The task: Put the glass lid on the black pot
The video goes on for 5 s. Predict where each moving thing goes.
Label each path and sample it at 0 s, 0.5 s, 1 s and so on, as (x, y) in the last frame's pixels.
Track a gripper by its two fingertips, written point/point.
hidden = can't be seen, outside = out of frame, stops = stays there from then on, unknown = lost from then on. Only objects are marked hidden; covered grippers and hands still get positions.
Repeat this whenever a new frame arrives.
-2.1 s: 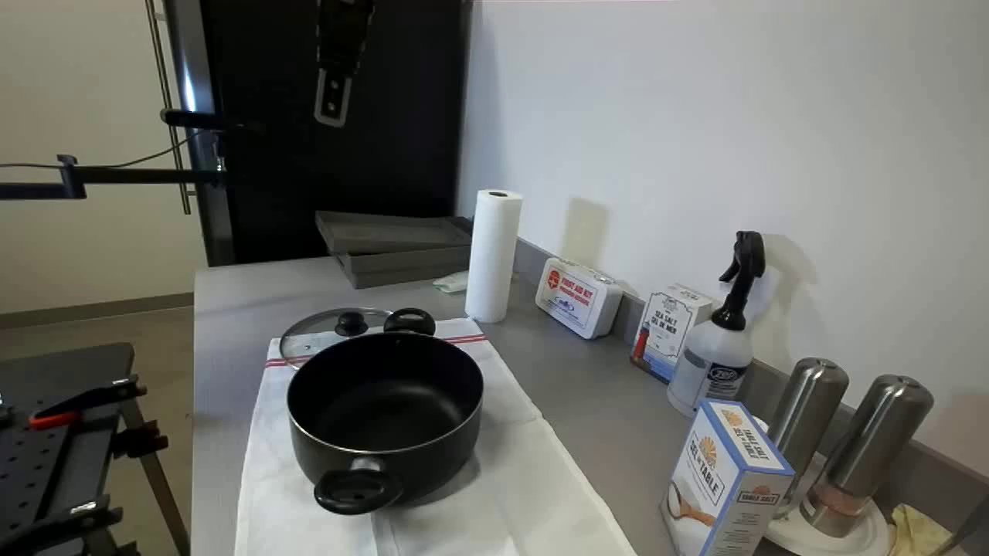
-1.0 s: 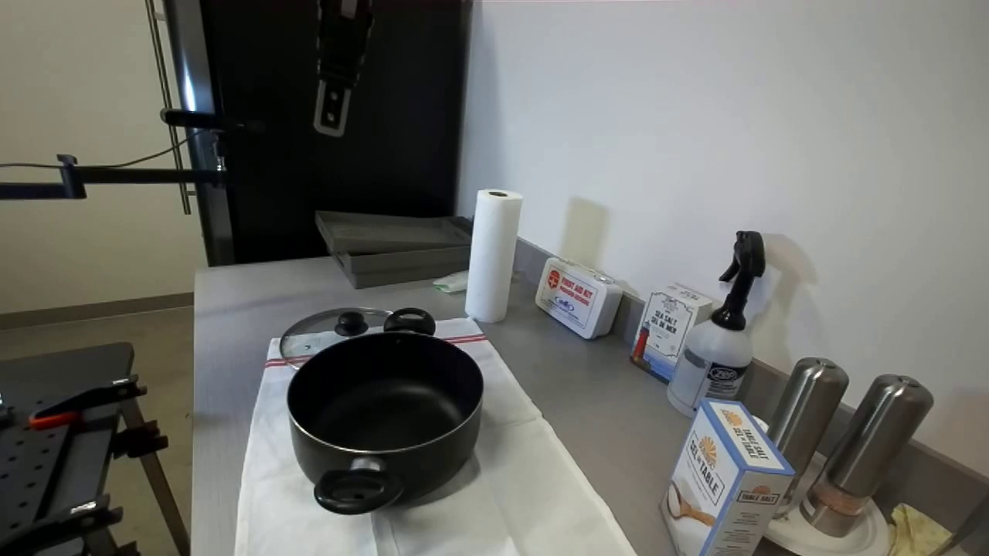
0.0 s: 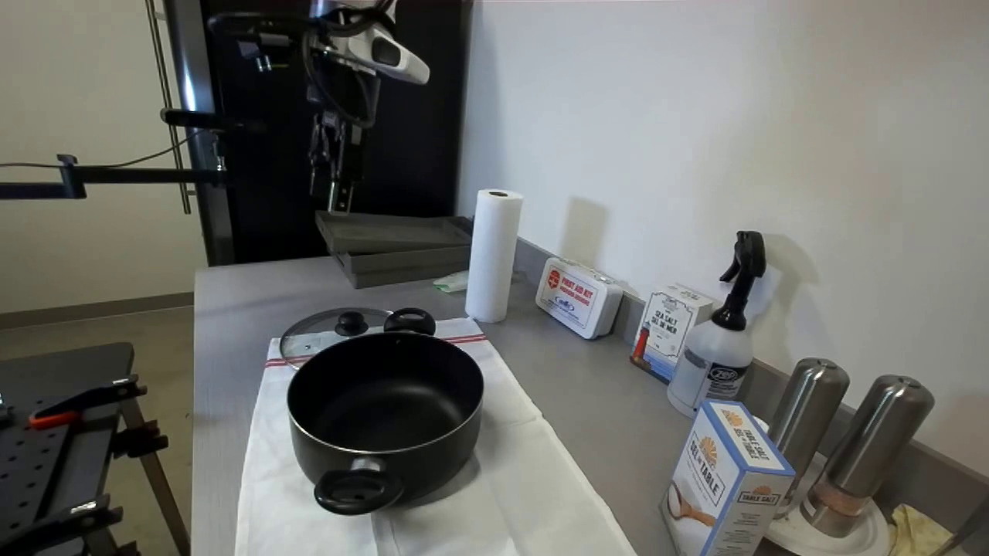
glass lid with black knob: (349, 338) (349, 338) (349, 338) (349, 338) (349, 338) (349, 338) (349, 338) (351, 339) (352, 339) (350, 331) (340, 310)
gripper: (339, 217)/(322, 202) (358, 240)/(334, 225) (369, 262)/(343, 245) (358, 290)/(331, 271) (345, 314)/(316, 296) (348, 328)/(316, 313) (364, 327)/(331, 313) (371, 327)/(339, 313) (364, 327)/(347, 319) (364, 324)/(347, 316) (356, 296)/(338, 288)

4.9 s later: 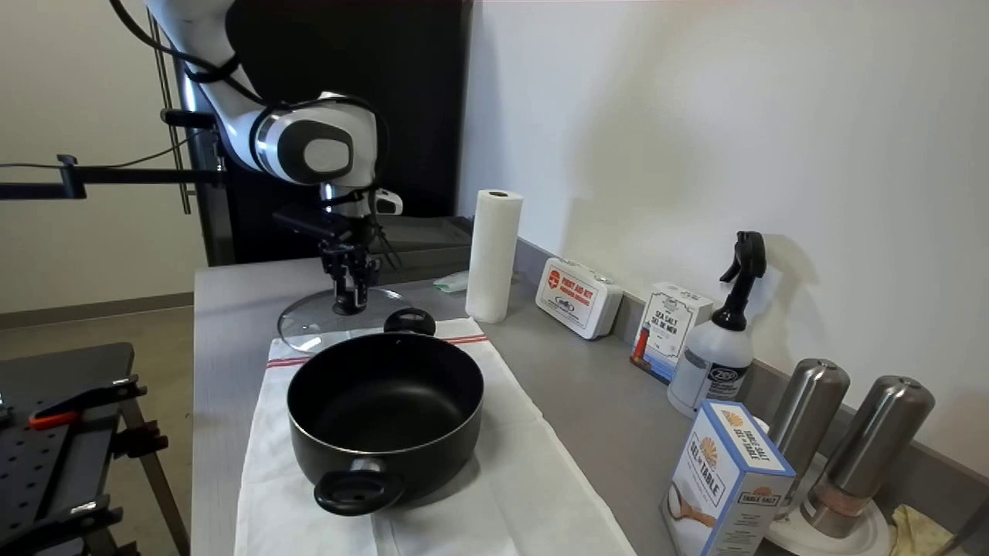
glass lid with black knob: (346, 318) (323, 289) (320, 266) (354, 272) (379, 302) (383, 329) (378, 348) (384, 363) (391, 378) stops
gripper: (360, 305)/(343, 297) (338, 272)/(319, 264) (337, 247)/(316, 241) (369, 250)/(350, 244) (395, 279)/(380, 269) (397, 305)/(386, 292) (390, 323)/(383, 308) (398, 341)/(394, 324) (405, 360)/(401, 342) (405, 366)/(402, 347) (403, 358)/(401, 339)

